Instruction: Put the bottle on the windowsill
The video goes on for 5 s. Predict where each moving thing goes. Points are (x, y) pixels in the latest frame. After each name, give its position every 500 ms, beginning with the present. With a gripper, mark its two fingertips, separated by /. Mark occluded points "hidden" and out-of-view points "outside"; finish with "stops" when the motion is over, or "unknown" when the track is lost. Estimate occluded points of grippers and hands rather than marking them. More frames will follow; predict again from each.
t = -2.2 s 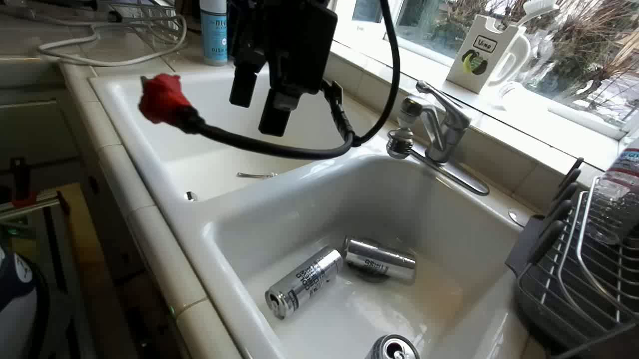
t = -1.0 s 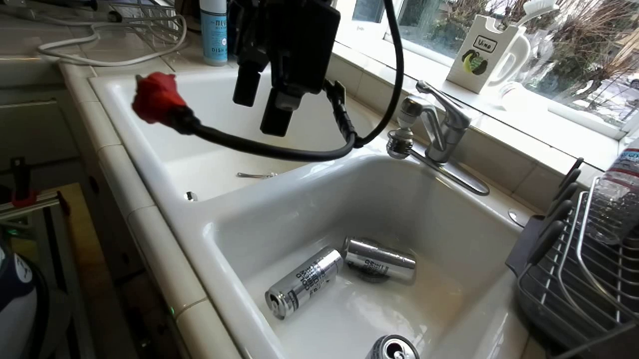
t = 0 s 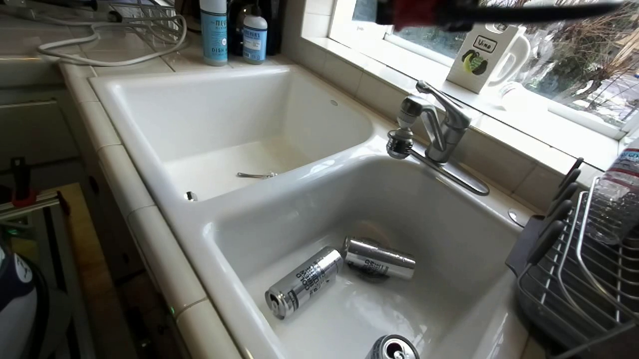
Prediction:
gripper: (457, 33)/(390, 27) outside outside outside outside outside outside outside outside/(625, 163) outside/(613, 159) outside/(603, 158)

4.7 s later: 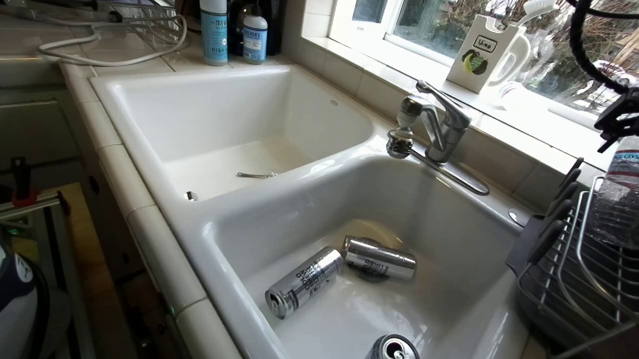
clear plastic water bottle: (622, 186) (625, 192) (632, 192) (637, 190) (620, 85) (543, 19) (491, 13) (440, 12) (390, 11) (391, 19) (390, 24)
gripper: outside/(608, 152) outside/(604, 166) outside/(628, 172) outside outside/(624, 52) outside outside outside outside (392, 3)/(382, 1) (392, 9)/(382, 7)

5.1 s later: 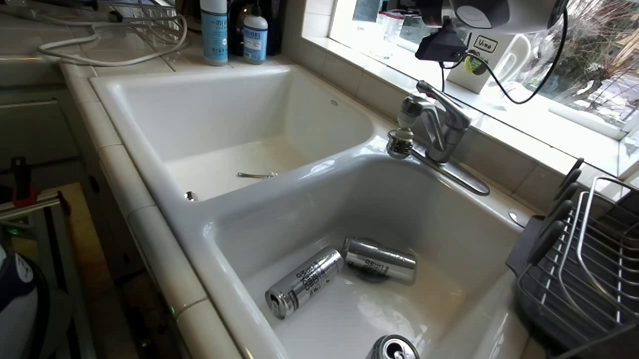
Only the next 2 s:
clear plastic water bottle: (389, 25) (392, 27) (395, 29) (398, 31) (400, 33)
gripper: (392, 10)/(382, 8) (390, 17)/(380, 16) (401, 22)/(390, 21) (399, 27)/(388, 26) (415, 28)/(389, 25)

